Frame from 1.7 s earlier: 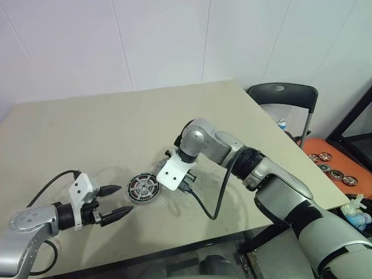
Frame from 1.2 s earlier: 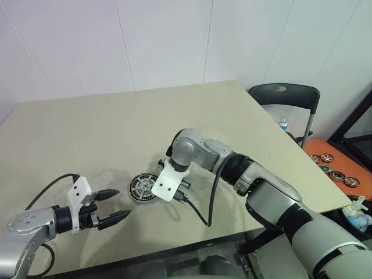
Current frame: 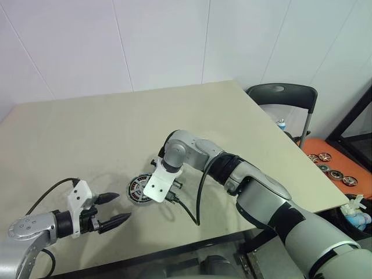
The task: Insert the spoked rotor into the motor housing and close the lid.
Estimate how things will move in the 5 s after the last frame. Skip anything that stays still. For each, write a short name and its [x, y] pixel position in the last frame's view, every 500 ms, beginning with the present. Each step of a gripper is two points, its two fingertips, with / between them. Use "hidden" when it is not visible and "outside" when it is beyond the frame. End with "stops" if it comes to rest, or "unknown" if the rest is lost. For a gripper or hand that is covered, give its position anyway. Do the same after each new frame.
spoked rotor: [143, 188] [149, 185] [156, 183] [158, 182] [154, 187] stops
round motor housing: [144, 190] [150, 187] [156, 185] [158, 184] [154, 189] stops
grey round motor lid: [169, 172] [178, 178] [187, 183] [188, 183] [186, 184] [185, 183] stops
left gripper: [120, 195]/[131, 214] [121, 192]/[133, 211] [123, 189]/[135, 208] [125, 188]/[137, 206] [122, 190]/[134, 208] [123, 187]/[135, 205] [123, 187]/[135, 205] [123, 183]/[135, 201] [120, 177]/[131, 196] [122, 178]/[133, 196] [123, 181]/[134, 200]
right gripper: [151, 186]/[158, 193] [155, 184]/[159, 189] [158, 183]/[161, 186] [159, 181]/[162, 185] [158, 186]/[161, 190] [156, 185]/[159, 188] [158, 169]/[161, 174] [181, 142]/[182, 149] [216, 163]/[213, 168] [209, 184]/[207, 188] [201, 183]/[201, 185]

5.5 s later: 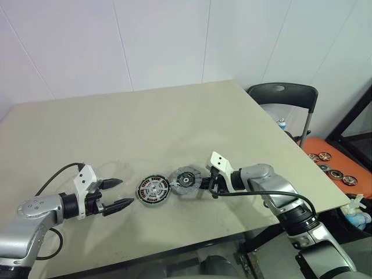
grey round motor lid: [185, 180] [183, 177] [179, 175] [174, 175] [164, 178] [157, 185] [151, 191] stops
right gripper: [190, 181]/[190, 184] [186, 175]/[186, 178] [181, 172]/[181, 174] [176, 172]/[176, 175] [153, 170]/[152, 173] [149, 176]/[149, 179] [146, 175]/[145, 178] [147, 161]/[148, 167] [148, 165]/[150, 178] [145, 176]/[148, 196] [143, 177]/[147, 196]

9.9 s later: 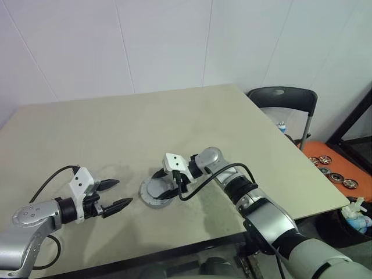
left gripper: [120, 181]/[133, 198] [128, 177]/[141, 194] [138, 166]/[152, 181] [139, 171]/[153, 185] [142, 173]/[156, 187] [148, 171]/[160, 186] [144, 169]/[159, 183] [148, 172]/[151, 175] [157, 180]/[161, 184] [156, 179]/[160, 183] [155, 178]/[159, 181]

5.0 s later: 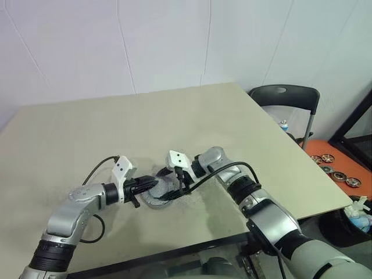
left gripper: [155, 178]/[159, 181] [154, 177]/[158, 180] [148, 180]/[151, 184] [138, 187]/[142, 192] [136, 190]/[139, 194] [137, 191]/[140, 194] [135, 196]/[139, 199] [132, 196]/[136, 200] stops
right gripper: [155, 176]/[158, 199] [158, 174]/[159, 194] [165, 163]/[162, 177] [176, 164]/[171, 174] [177, 166]/[175, 178] [176, 168]/[176, 185] [161, 175]/[164, 199] [156, 173]/[157, 196] [154, 174]/[155, 197] [154, 176]/[155, 198] [152, 174]/[152, 195]

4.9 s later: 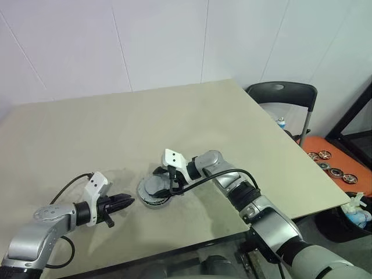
round motor housing: [155, 193] [156, 192] [160, 194] [164, 194] stops
grey round motor lid: [154, 188] [155, 188] [161, 189] [163, 186] [164, 189] stops
left gripper: [131, 196]/[135, 199] [131, 196]/[134, 200] [131, 196]/[134, 199] [131, 196]/[135, 199] [132, 196]/[135, 199] [131, 196]/[135, 200] [131, 198]/[135, 201] [142, 190]/[145, 192] [155, 179]/[158, 182] [163, 181]/[166, 183] [169, 184]/[171, 186]
right gripper: [152, 173]/[152, 195] [152, 175]/[153, 195] [157, 177]/[159, 196] [161, 174]/[161, 193] [162, 177]/[164, 197] [162, 180]/[166, 202] stops

